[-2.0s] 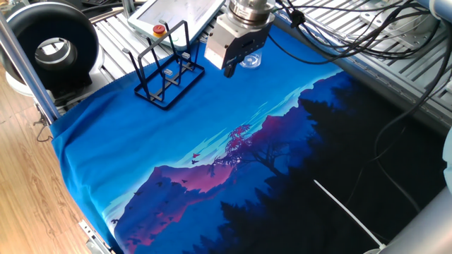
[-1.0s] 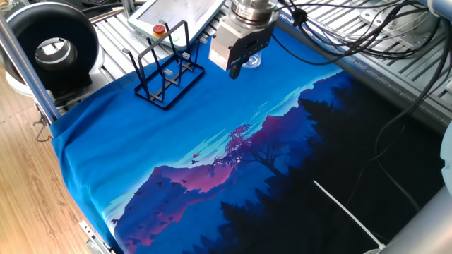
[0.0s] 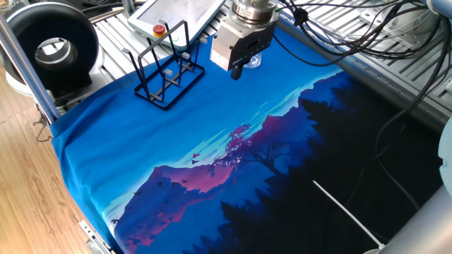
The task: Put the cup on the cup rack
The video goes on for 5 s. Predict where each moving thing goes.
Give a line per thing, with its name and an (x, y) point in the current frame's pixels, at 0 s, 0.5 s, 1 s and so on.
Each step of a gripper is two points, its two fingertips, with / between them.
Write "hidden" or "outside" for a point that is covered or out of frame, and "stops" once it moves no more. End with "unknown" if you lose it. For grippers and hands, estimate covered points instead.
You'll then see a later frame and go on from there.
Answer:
gripper: (235, 78)/(237, 76) (236, 78)/(238, 77) (236, 78)/(238, 77) (246, 75)/(248, 74) (258, 70)/(259, 69) (257, 72)/(259, 70) (254, 76)/(255, 74) (255, 86)/(257, 85) (258, 92)/(259, 91) (244, 87)/(245, 85) (241, 58)/(242, 57)

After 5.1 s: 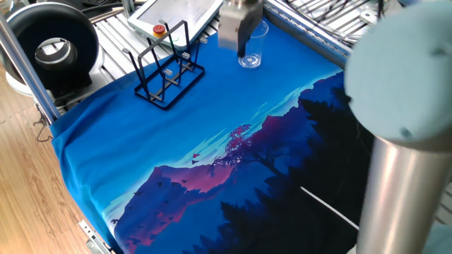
gripper: (242, 56)/(243, 54) (251, 37)/(252, 35) (248, 46)/(249, 45) (246, 49)/(247, 48) (248, 40)/(249, 39) (246, 13)/(247, 11) (246, 15)/(247, 14) (242, 16)/(244, 15) (243, 10)/(244, 9) (246, 7)/(247, 5) (243, 16)/(244, 15)

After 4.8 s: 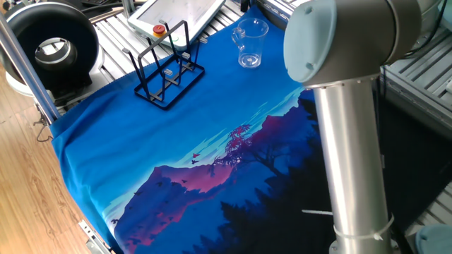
gripper: (244, 13)/(245, 12) (243, 15)/(244, 14) (243, 19)/(244, 18) (241, 24)/(241, 22) (237, 29)/(238, 28) (236, 34)/(237, 33) (237, 38)/(238, 37) (237, 38)/(238, 37) (231, 29)/(232, 27) (225, 30)/(225, 29) (233, 37)/(233, 35)

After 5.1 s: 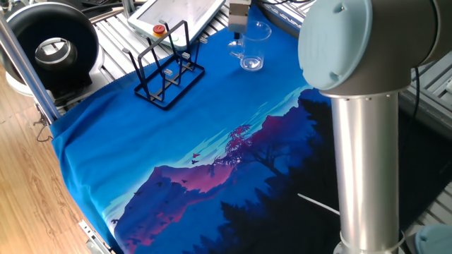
gripper: (236, 38)/(236, 37) (237, 41)/(236, 39) (229, 45)/(229, 43) (228, 38)/(227, 36) (231, 36)/(231, 34) (235, 42)/(234, 41) (229, 49)/(229, 48) (226, 43)/(225, 41) (239, 27)/(239, 25) (238, 26)/(238, 24) (236, 23)/(236, 21)

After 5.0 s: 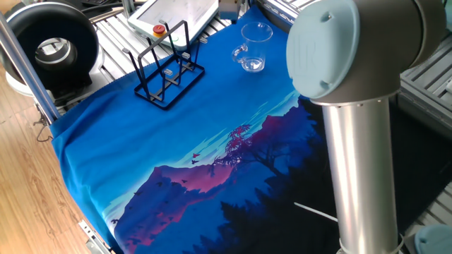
gripper: (234, 23)/(234, 22) (225, 34)/(225, 33) (219, 42)/(219, 40) (222, 44)/(222, 42) (225, 42)/(225, 41) (226, 48)/(226, 47) (231, 48)/(231, 47) (236, 52)/(235, 51) (237, 56)/(236, 55) (242, 61)/(242, 60) (245, 65)/(244, 65)

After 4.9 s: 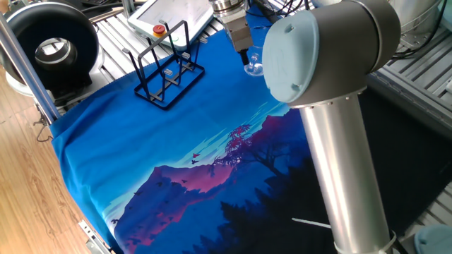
gripper: (246, 65)/(245, 64) (239, 64)/(238, 63) (231, 48)/(231, 47) (224, 38)/(224, 37) (226, 34)/(227, 33) (225, 33)/(227, 32) (215, 26)/(217, 25) (207, 19)/(209, 18) (207, 16)/(209, 15) (213, 16)/(215, 15) (228, 19)/(230, 18)

